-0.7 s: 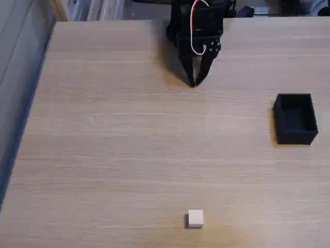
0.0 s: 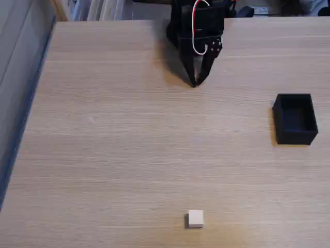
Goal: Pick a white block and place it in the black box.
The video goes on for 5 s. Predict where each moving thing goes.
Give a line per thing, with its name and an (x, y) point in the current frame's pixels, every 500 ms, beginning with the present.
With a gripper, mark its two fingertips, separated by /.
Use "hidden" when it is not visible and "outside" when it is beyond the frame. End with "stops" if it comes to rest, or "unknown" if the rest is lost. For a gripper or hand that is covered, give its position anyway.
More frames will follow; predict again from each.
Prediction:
gripper: (197, 84)/(197, 84) (197, 84)/(197, 84) (199, 79)/(199, 79) (211, 84)/(221, 83) (211, 108)/(236, 106) (204, 142)/(231, 144) (194, 170)/(222, 173) (190, 188)/(219, 193) (191, 200)/(220, 205) (187, 213)/(215, 217) (183, 222)/(210, 227)

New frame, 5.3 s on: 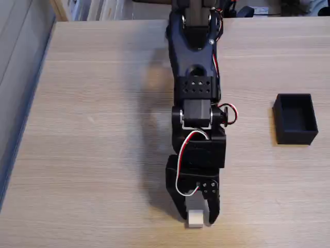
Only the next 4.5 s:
white block: (195, 219) (196, 215) (221, 163) (252, 113) (286, 87) (296, 100) (294, 110) (292, 120) (290, 129) (290, 129)
gripper: (188, 223)/(210, 226) (190, 219)/(201, 221) (203, 168)/(214, 169) (248, 121)/(258, 118) (282, 94)/(291, 89) (292, 107)/(301, 102) (296, 111)/(312, 104) (275, 101)/(275, 101) (221, 91)/(221, 91) (197, 85)/(197, 85)

